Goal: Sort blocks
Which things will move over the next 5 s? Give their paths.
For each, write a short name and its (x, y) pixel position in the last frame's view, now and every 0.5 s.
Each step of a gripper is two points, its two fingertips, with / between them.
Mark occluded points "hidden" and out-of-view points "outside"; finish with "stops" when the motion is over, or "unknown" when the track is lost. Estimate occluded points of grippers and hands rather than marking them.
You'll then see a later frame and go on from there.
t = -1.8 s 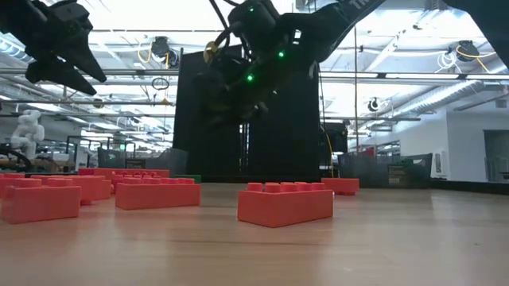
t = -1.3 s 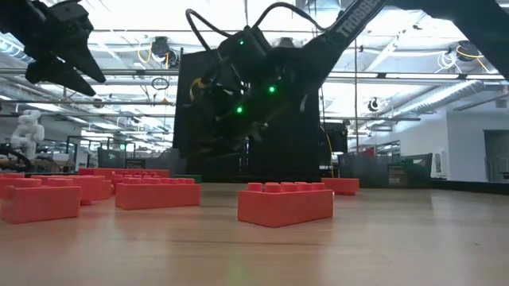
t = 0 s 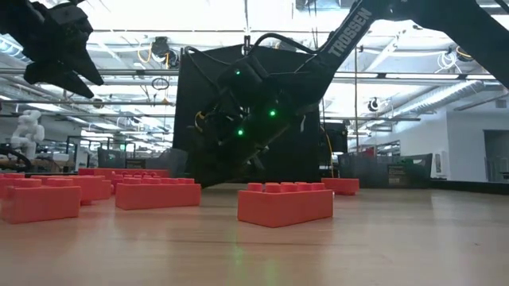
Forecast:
green toy brick: (191, 180) (215, 135) (321, 106) (368, 129) hidden hidden hidden hidden hidden hidden hidden
orange toy brick: (340, 187) (340, 187) (340, 187) (340, 187) (340, 187) (340, 187) (340, 187) (340, 187) (340, 187) (337, 187) (287, 152)
robot's left gripper: (93, 98)/(103, 86) (90, 99)/(100, 89) (90, 100)/(100, 89) (90, 99)/(101, 88) (90, 100)/(101, 88) (89, 100)/(101, 89) (90, 99)/(102, 89) (101, 92)/(112, 79) (102, 96)/(113, 84) stops
robot's right gripper: (193, 189)/(202, 191) (222, 137)/(230, 139) (328, 106)/(334, 104) (376, 128)/(384, 127) (373, 144)/(383, 143) (349, 118)/(360, 120) (328, 122)/(337, 128) (321, 141)/(334, 148) (329, 161)/(343, 168) (334, 199)/(347, 200) (278, 153)/(286, 157)

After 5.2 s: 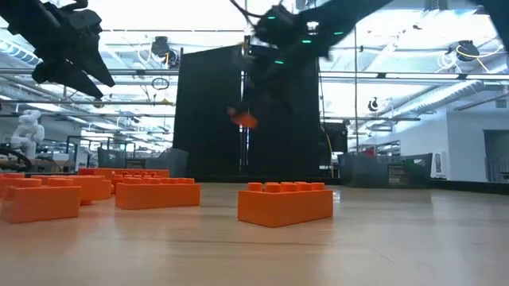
orange toy brick: (243, 118) (169, 114) (171, 124) (173, 133) hidden hidden hidden hidden hidden hidden hidden
orange toy brick: hidden hidden hidden hidden hidden hidden hidden hidden (118, 164) (239, 183) (241, 183)
robot's left gripper: (102, 98)/(114, 87) (102, 98)/(114, 88) (101, 99)/(114, 88) (102, 100)/(115, 90) (102, 100)/(115, 91) (99, 106)/(111, 98) (95, 154)/(105, 155) (87, 160)/(88, 160) (108, 178)/(108, 178) (221, 142)/(221, 142) (180, 90)/(180, 90)
robot's right gripper: (234, 120)/(241, 126) (164, 112)/(171, 118) (171, 112)/(177, 118) (170, 130)/(175, 136) (167, 128)/(176, 138) (157, 98)/(164, 112) (212, 18)/(216, 24) outside/(241, 1) outside/(241, 4) (244, 5)/(246, 9) (266, 76)/(265, 80)

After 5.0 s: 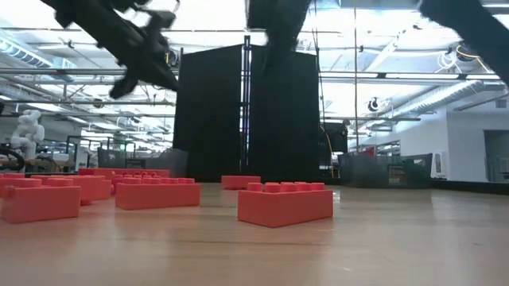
orange toy brick: (241, 183) (241, 183) (241, 183) (245, 182) (182, 108) (163, 115) (168, 127) hidden hidden hidden hidden
robot's left gripper: (180, 90)/(180, 90) (153, 58)/(153, 58) (137, 72)/(137, 72) (128, 68)/(128, 68) (118, 58)/(118, 58) (113, 62)/(113, 62) (109, 68)/(109, 68) (109, 68)/(109, 68) (107, 70)/(107, 70) (104, 75)/(104, 75) (102, 76)/(102, 76)
robot's right gripper: (266, 76)/(265, 80) (250, 142)/(243, 151) (245, 182)/(238, 186) (238, 188)/(238, 187) (173, 98)/(178, 103) (163, 108)/(168, 114) (170, 124)/(176, 129) (168, 120)/(179, 131) (160, 57)/(164, 70) (137, 99)/(139, 104) (117, 133)/(122, 135)

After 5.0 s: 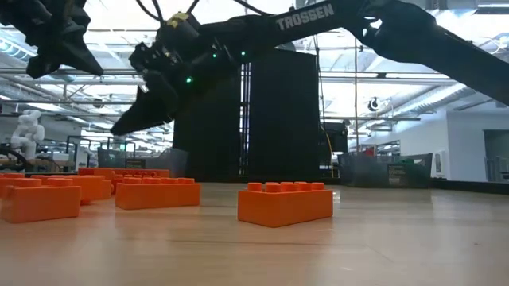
orange toy brick: (146, 178) (169, 178) (305, 182) (464, 198) stops
orange toy brick: (127, 179) (128, 179) (132, 172) (140, 132) (157, 125) (171, 122) (171, 131) (171, 143) hidden hidden hidden
robot's right gripper: (117, 133)/(122, 135) (130, 173)/(133, 172) (138, 195)/(140, 193) (143, 123)/(148, 125) (170, 113)/(176, 117) (167, 126)/(173, 132) (166, 137)/(172, 142) (168, 138)/(177, 147) (158, 100)/(163, 109) (137, 121)/(142, 126) (131, 144)/(151, 151)

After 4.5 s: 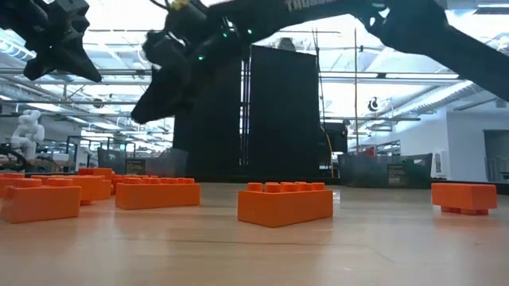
orange toy brick: (136, 184) (136, 184) (136, 184) (140, 167) (144, 146) (156, 121) (173, 113) (171, 134) (172, 142) (165, 156) (161, 164)
robot's right gripper: (137, 121)/(142, 126) (131, 144)/(151, 151) (125, 175)/(151, 176) (147, 211)/(159, 210) (147, 167)/(156, 169) (153, 123)/(160, 129) (175, 105)/(180, 111) (167, 134)/(173, 141) (170, 141)/(176, 147) (170, 137)/(180, 148) (154, 81)/(160, 92)

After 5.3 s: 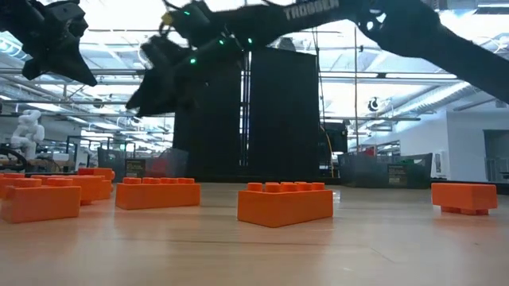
orange toy brick: (96, 180) (96, 180) (96, 180) (122, 159) (147, 139) (172, 119) (179, 113) (179, 125) (177, 136) (174, 139) (172, 138)
robot's right gripper: (132, 111)/(141, 118) (103, 115)/(119, 117) (89, 144)/(109, 147) (109, 200)/(121, 200) (120, 141)/(127, 144) (167, 118)/(171, 122) (174, 101)/(177, 105) (171, 126)/(174, 130) (175, 132)/(178, 136) (174, 129)/(179, 135) (173, 126)/(178, 133)

